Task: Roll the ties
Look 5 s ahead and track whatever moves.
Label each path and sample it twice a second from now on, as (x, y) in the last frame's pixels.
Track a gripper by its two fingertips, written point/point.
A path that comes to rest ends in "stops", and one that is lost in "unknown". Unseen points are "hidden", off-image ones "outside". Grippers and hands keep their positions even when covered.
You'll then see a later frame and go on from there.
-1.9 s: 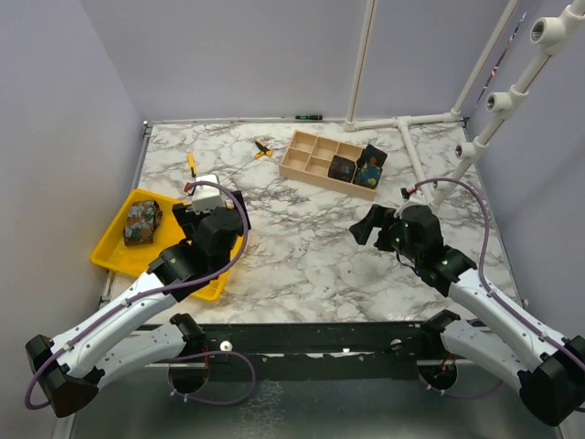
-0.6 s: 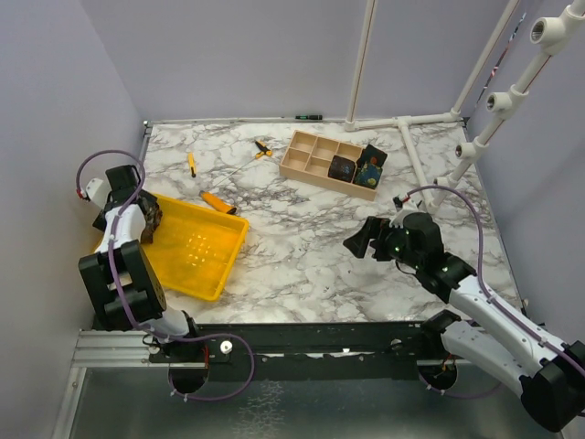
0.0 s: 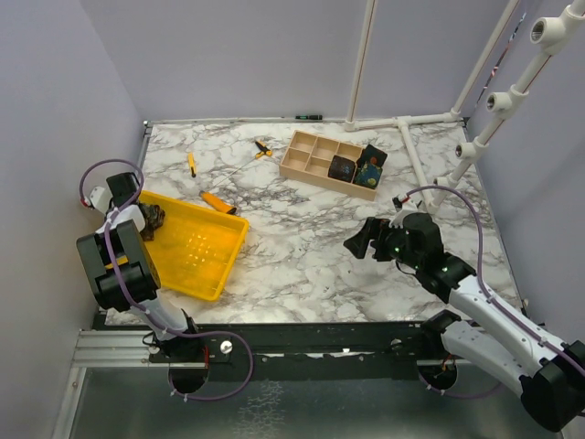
brown floral tie: (144, 221) (142, 178) (269, 231) (304, 263) (304, 270) (303, 270) (299, 260) (310, 240) (319, 251) (323, 262) (324, 262)
robot's left gripper: (139, 226)/(142, 219) (135, 175)/(136, 175) (289, 187)/(292, 187) (249, 211)/(275, 207) (235, 235)/(263, 228) (201, 229)/(232, 217) (185, 218)/(216, 203) (208, 218)/(239, 207) (262, 242)/(286, 242) (264, 251)/(288, 251) (249, 253)/(274, 247)
robot's right gripper: (345, 242)/(369, 243) (344, 241)/(368, 242) (358, 219)/(383, 219) (350, 230)/(375, 227) (317, 285)/(341, 268) (308, 284)/(331, 262) (311, 265)/(314, 262) (326, 229)/(326, 229) (327, 265)/(327, 265) (336, 245)/(357, 251) (318, 248)/(343, 233)

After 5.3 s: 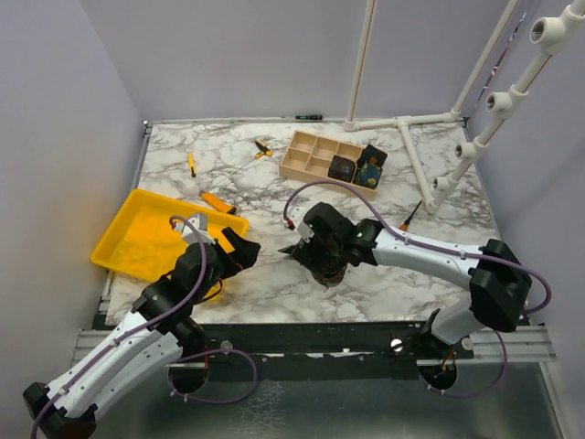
brown floral tie: (324, 262) (324, 262) (324, 262) (324, 262) (324, 262) (324, 262) (324, 262) (324, 262) (325, 261) (337, 235) (358, 187)
robot's left gripper: (234, 255)/(259, 245) (228, 254)/(254, 242) (231, 253)/(256, 243) (233, 255)/(258, 245) (233, 255)/(258, 245) (232, 253)/(256, 243) (230, 251)/(254, 241) (229, 251)/(254, 241) (229, 251)/(254, 241) (229, 249)/(254, 239) (225, 228)/(252, 219)
robot's right gripper: (311, 264)/(328, 237) (298, 251)/(308, 222) (305, 269)/(313, 243) (307, 264)/(312, 251) (300, 264)/(308, 241) (299, 262)/(309, 240) (296, 257)/(306, 235) (299, 260)/(309, 237) (302, 261)/(310, 242) (309, 231)/(309, 231) (349, 145)/(349, 145)

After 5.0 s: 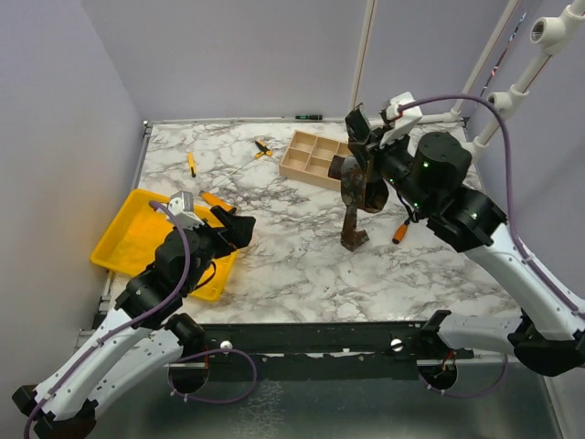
brown floral tie: (359, 183) (342, 210) (338, 215) (333, 220) (347, 203) (404, 138) (333, 119) (325, 178) (326, 205) (325, 210) (339, 179)
robot's left gripper: (227, 227)/(253, 218) (277, 208)/(295, 212) (332, 212)/(344, 225) (329, 232)/(329, 232) (314, 237)/(314, 237) (237, 221)/(259, 229) (204, 206)/(230, 207) (263, 170)/(292, 198) (327, 169)/(343, 212) (326, 176)/(342, 216) (249, 190)/(277, 217)
robot's right gripper: (351, 143)/(351, 143) (331, 175)/(331, 175) (325, 176)/(325, 176) (323, 190)/(326, 190) (332, 174)/(332, 174) (424, 92)/(424, 92) (293, 82)/(293, 82) (330, 122)/(330, 122) (307, 168)/(307, 168) (326, 160)/(326, 160) (336, 103)/(336, 103)

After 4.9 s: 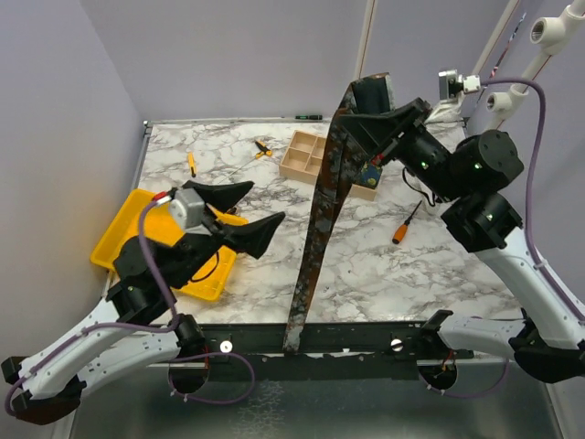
brown floral tie: (333, 187) (367, 142) (389, 184) (394, 199) (395, 205) (397, 209) (399, 212) (400, 214) (386, 247) (380, 259) (386, 246)
robot's left gripper: (258, 183)/(287, 211) (264, 239)/(286, 246) (265, 268)/(285, 260) (287, 241)/(312, 241) (298, 234)/(318, 235) (302, 242)/(314, 243) (299, 236)/(318, 237) (306, 237)/(313, 237) (293, 234)/(293, 234) (265, 246)/(265, 246) (259, 244)/(259, 244)
robot's right gripper: (339, 114)/(339, 114) (393, 72)/(393, 72) (408, 128)/(408, 128) (406, 144)/(406, 144) (408, 151)/(408, 151) (409, 156)/(409, 156) (411, 162)/(411, 162) (411, 164)/(411, 164) (406, 190)/(406, 190) (412, 240)/(412, 240) (444, 220)/(444, 220)

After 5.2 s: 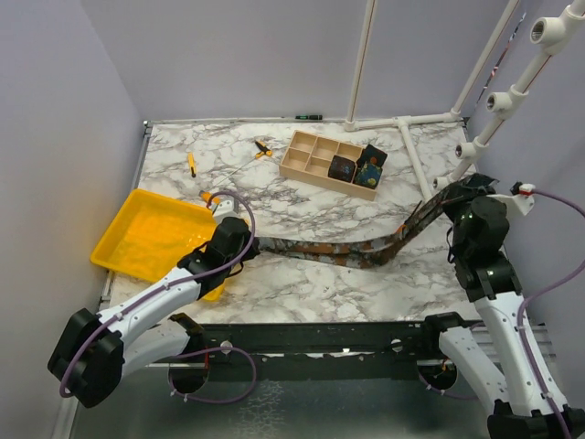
brown floral tie: (388, 241) (368, 243) (372, 249) (391, 253) (392, 256) (395, 260) stops
robot's left gripper: (257, 240)/(257, 240) (254, 249)/(254, 249) (256, 250)/(256, 250) (261, 253)/(261, 253) (271, 259)/(271, 259) (276, 269)/(277, 269) (261, 264)/(277, 263) (256, 254)/(273, 250) stops
robot's right gripper: (457, 185)/(457, 185) (442, 237)/(442, 237) (466, 253)/(467, 255) (482, 208)/(499, 238) (433, 241)/(440, 252) (446, 246)/(451, 260) (411, 220)/(426, 237) (339, 261)/(359, 259) (351, 268)/(359, 267) (352, 253)/(352, 253) (351, 256)/(353, 256)

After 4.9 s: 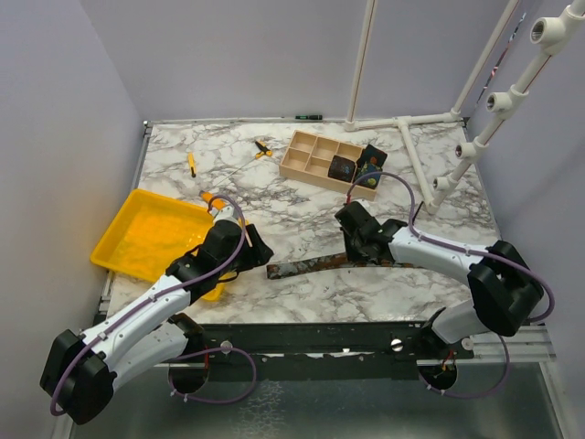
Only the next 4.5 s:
robot's left gripper: (254, 256)/(272, 251) (263, 256)/(271, 255) (282, 265)/(282, 265) (267, 269)/(267, 269) (266, 263)/(266, 263) (268, 260)/(270, 259) (260, 261)/(273, 258) (243, 268)/(271, 259) (236, 263)/(263, 251) (240, 264)/(263, 254)
robot's right gripper: (351, 256)/(352, 255) (345, 249)/(358, 248) (334, 248)/(341, 247) (338, 251)/(346, 251) (366, 240)/(381, 245) (414, 238)/(426, 250) (381, 226)/(390, 231) (303, 261)/(309, 260) (294, 251)/(314, 248) (291, 259)/(299, 256)

